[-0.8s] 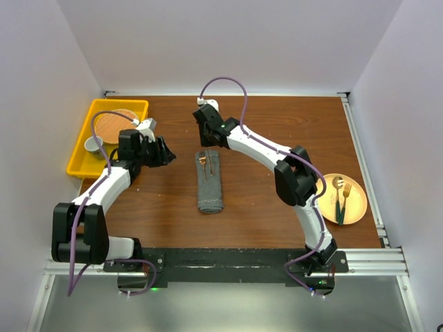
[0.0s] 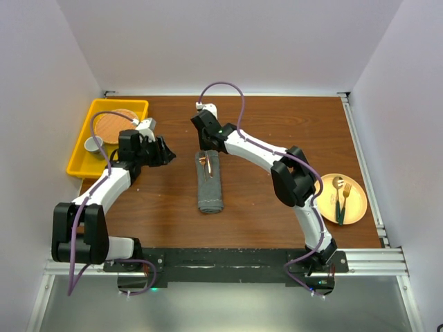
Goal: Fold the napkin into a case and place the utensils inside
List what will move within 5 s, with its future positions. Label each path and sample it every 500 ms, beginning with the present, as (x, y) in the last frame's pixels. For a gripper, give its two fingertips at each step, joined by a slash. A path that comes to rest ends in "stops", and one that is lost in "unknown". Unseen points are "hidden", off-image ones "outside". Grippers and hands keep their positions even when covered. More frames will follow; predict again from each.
robot's left gripper: (166, 156)/(174, 156) (166, 157)/(174, 156) (166, 159)/(174, 158) (166, 161)/(174, 161) (166, 162)/(175, 161) (166, 163)/(175, 162) (166, 163)/(174, 162) (166, 164)/(174, 163) (166, 164)/(174, 164) (173, 136)/(182, 144) (194, 114)/(200, 133)
robot's right gripper: (206, 144)/(206, 144) (207, 150)/(207, 150) (207, 148)/(207, 148) (207, 149)/(207, 149) (210, 153)/(210, 153) (211, 160)/(211, 160) (212, 166)/(212, 166) (210, 168)/(213, 168) (206, 168)/(218, 167) (216, 144)/(237, 138) (246, 144)/(265, 139)

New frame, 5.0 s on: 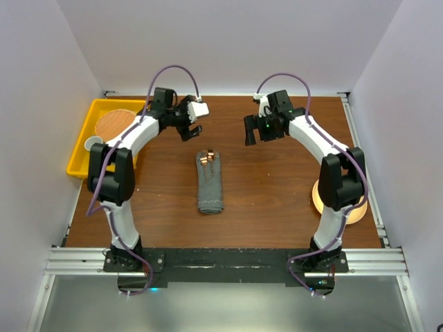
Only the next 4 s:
copper spoon: (211, 162) (211, 162) (211, 162) (210, 165) (209, 168) stops
robot's left gripper: (193, 114)/(199, 134) (204, 115)/(205, 136) (211, 119)/(211, 139) (217, 128)/(215, 148) (216, 131)/(214, 150) (208, 127)/(207, 147) (206, 135)/(204, 154) (202, 117)/(206, 138) (165, 103)/(181, 120)
robot's right gripper: (247, 144)/(266, 139) (250, 140)/(269, 135) (250, 142)/(268, 137) (251, 139)/(270, 136) (252, 140)/(270, 137) (252, 141)/(270, 138) (251, 141)/(269, 138) (251, 133)/(269, 129) (266, 136)/(285, 131)

